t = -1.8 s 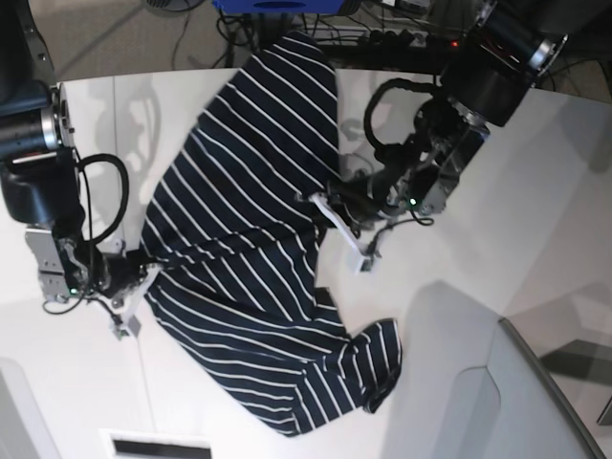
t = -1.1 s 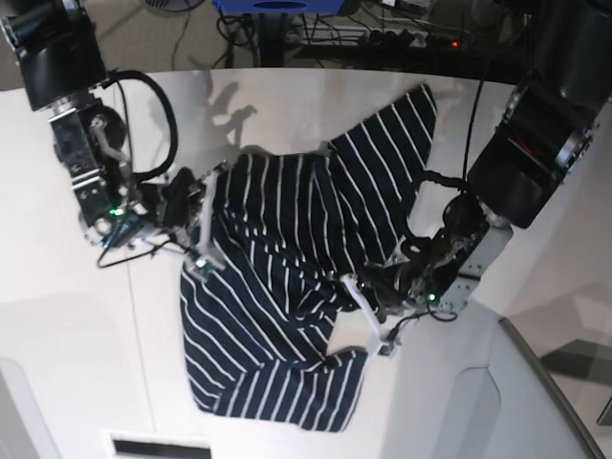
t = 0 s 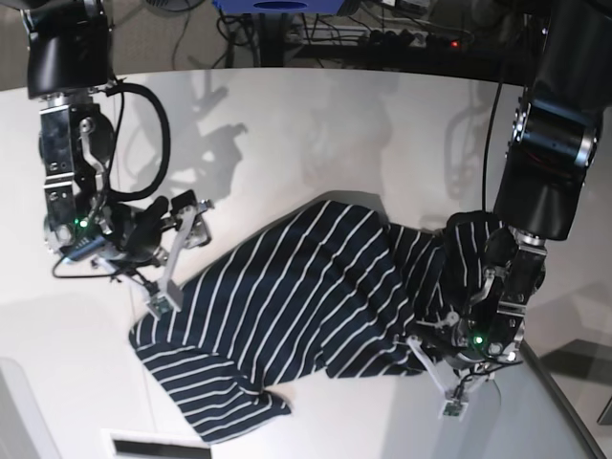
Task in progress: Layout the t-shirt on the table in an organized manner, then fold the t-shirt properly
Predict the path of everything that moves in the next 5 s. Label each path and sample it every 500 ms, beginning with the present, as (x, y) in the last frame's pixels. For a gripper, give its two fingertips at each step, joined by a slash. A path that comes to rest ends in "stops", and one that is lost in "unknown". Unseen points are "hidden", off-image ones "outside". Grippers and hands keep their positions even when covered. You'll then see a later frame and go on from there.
navy striped t-shirt: (308, 309) (304, 309) (313, 306) (318, 299) (312, 282) (328, 281) (338, 280) (338, 280) (338, 280) (338, 280) (333, 265)
robot's left gripper: (452, 365)/(420, 360) (462, 304)/(441, 304) (477, 238)/(476, 238) (498, 231)/(497, 231) (503, 238)/(502, 238) (496, 260)/(495, 260) (511, 257)/(509, 257) (511, 263)/(509, 263) (510, 253)/(509, 253) (505, 247)/(504, 246) (471, 226)/(470, 225)
robot's right gripper: (219, 238)/(182, 256) (228, 248)/(192, 255) (243, 265)/(209, 268) (242, 257)/(242, 257) (208, 246)/(207, 246) (296, 311)/(295, 311) (330, 335)/(309, 345) (240, 282)/(200, 309) (246, 242)/(209, 266) (237, 257)/(233, 260) (171, 222)/(169, 223)

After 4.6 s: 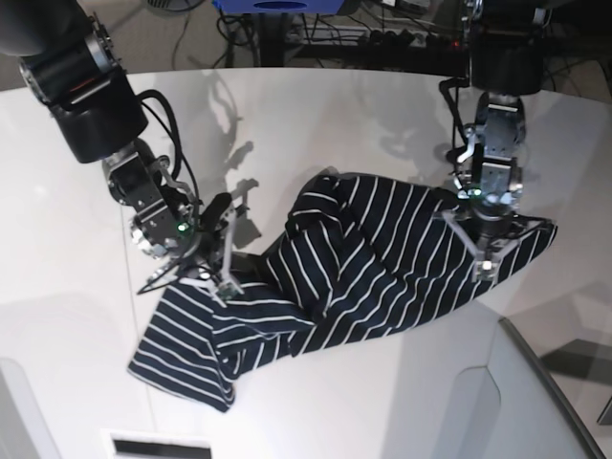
navy striped t-shirt: (338, 280) (332, 261) (326, 243) (333, 237) (342, 239) (342, 239) (347, 239) (356, 235) (357, 221) stops
robot's left gripper: (490, 249)/(489, 248) (470, 212)/(468, 212) (480, 207)/(479, 206) (472, 243)/(471, 242) (480, 234)/(479, 233) (495, 225)/(494, 225) (497, 224)/(496, 224) (492, 223)/(491, 223) (506, 212)/(505, 212) (534, 210)/(533, 210) (534, 204)/(533, 204)
robot's right gripper: (224, 255)/(222, 256) (161, 208)/(160, 209) (120, 238)/(119, 239) (220, 369)/(218, 370) (333, 334)/(297, 377) (255, 201)/(208, 239) (280, 189)/(257, 207) (362, 173)/(361, 176) (349, 206)/(327, 258) (261, 167)/(229, 204) (273, 160)/(242, 192)

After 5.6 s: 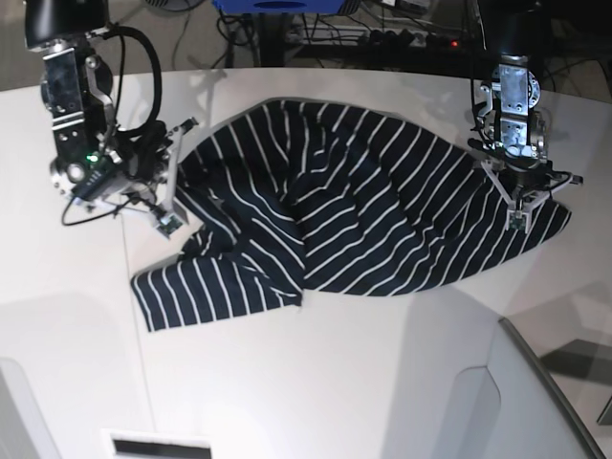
navy striped t-shirt: (335, 209) (322, 210) (298, 211) (305, 198) (306, 194) (306, 193) (321, 197) (283, 176) stops
robot's left gripper: (533, 200)/(532, 200) (530, 222)/(529, 222) (438, 221)/(437, 221) (492, 178)/(491, 177) (452, 251)/(451, 251) (325, 260)/(324, 259) (425, 260)/(424, 260) (489, 230)/(488, 230) (377, 279)/(376, 278) (386, 273)/(372, 271) (389, 244)/(352, 236)
robot's right gripper: (183, 170)/(180, 172) (115, 186)/(112, 188) (85, 184)/(82, 185) (80, 184)/(78, 184) (85, 184)/(83, 184) (85, 182)/(82, 182) (99, 188)/(97, 187) (84, 184)/(82, 183) (92, 184)/(89, 183) stops

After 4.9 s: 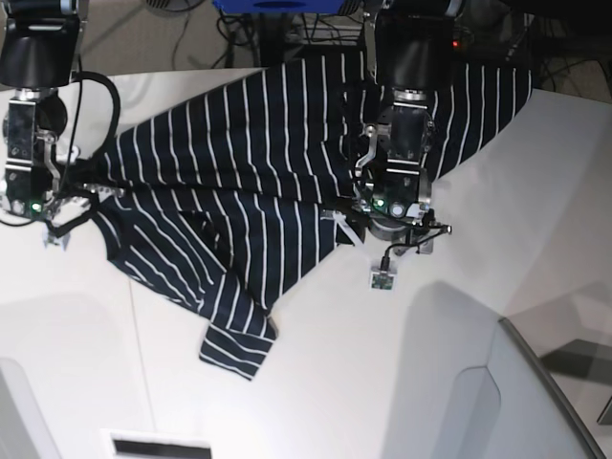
navy striped t-shirt: (283, 176) (283, 176) (358, 203) (353, 232) (333, 244) (329, 226) (333, 219) stops
robot's left gripper: (397, 245)/(359, 240) (372, 222)/(351, 217) (454, 248)/(450, 248) (406, 319)/(402, 318) (317, 232)/(313, 230) (353, 145)/(348, 143) (380, 194)/(329, 178) (417, 252)/(370, 243) (408, 242)/(379, 241) (392, 249)/(366, 247) (384, 272)/(383, 272)
robot's right gripper: (91, 183)/(89, 183) (92, 183)/(90, 183) (171, 188)/(168, 188) (182, 214)/(179, 214) (158, 211)/(156, 211) (159, 211)/(157, 211) (173, 210)/(141, 207) (174, 213)/(138, 210) stops

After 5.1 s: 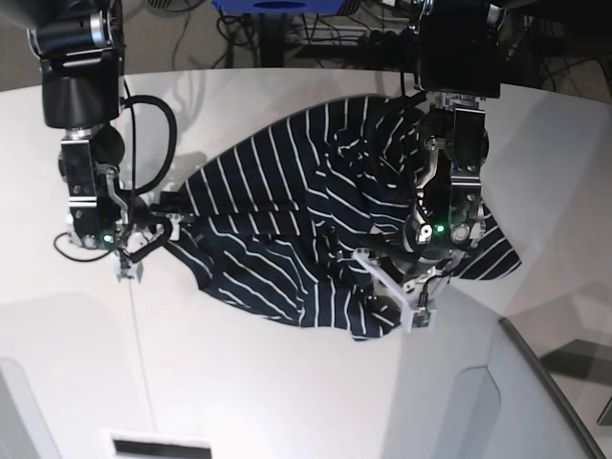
navy striped t-shirt: (335, 216) (335, 216) (335, 216) (335, 216) (335, 216) (335, 216) (335, 217) (337, 220) (335, 213) (333, 205) (333, 204)
robot's left gripper: (385, 277)/(382, 277) (397, 266)/(361, 276) (377, 250)/(357, 253) (366, 271)/(365, 271) (387, 275)/(386, 276) (405, 276)/(368, 289) (349, 263)/(346, 263) (370, 300)/(368, 300) (336, 230)/(334, 229) (366, 163)/(363, 161) (366, 162)/(364, 161)
robot's right gripper: (174, 215)/(138, 212) (174, 214)/(139, 212) (174, 215)/(138, 212) (174, 214)/(139, 211) (174, 214)/(139, 211) (187, 210)/(151, 211) (190, 213)/(154, 214) (189, 213)/(153, 214) (167, 221)/(133, 216) (184, 253)/(143, 262) (248, 281)/(212, 298)

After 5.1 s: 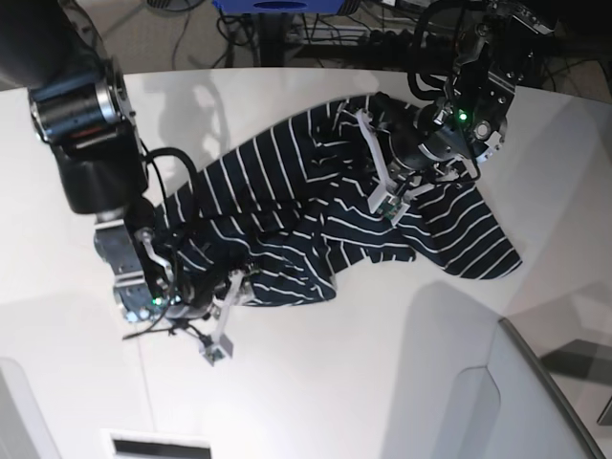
navy striped t-shirt: (333, 204) (333, 204) (333, 204) (322, 233) (320, 292) (315, 304) (299, 272) (270, 238) (256, 226) stops
robot's left gripper: (367, 162)/(364, 161) (363, 160)/(361, 159) (365, 164)/(363, 163) (418, 257)/(415, 256) (446, 361)/(444, 360) (452, 421)/(449, 420) (411, 242)/(408, 240) (424, 130)/(423, 129) (420, 155)/(419, 155) (517, 198)/(485, 197) (559, 147)/(534, 156)
robot's right gripper: (255, 293)/(219, 309) (257, 288)/(222, 298) (239, 289)/(236, 290) (221, 368)/(219, 370) (172, 450)/(169, 451) outside (85, 303)/(82, 304) (68, 172)/(66, 172) (79, 163)/(77, 163) (128, 198)/(82, 216) (339, 200)/(296, 238)

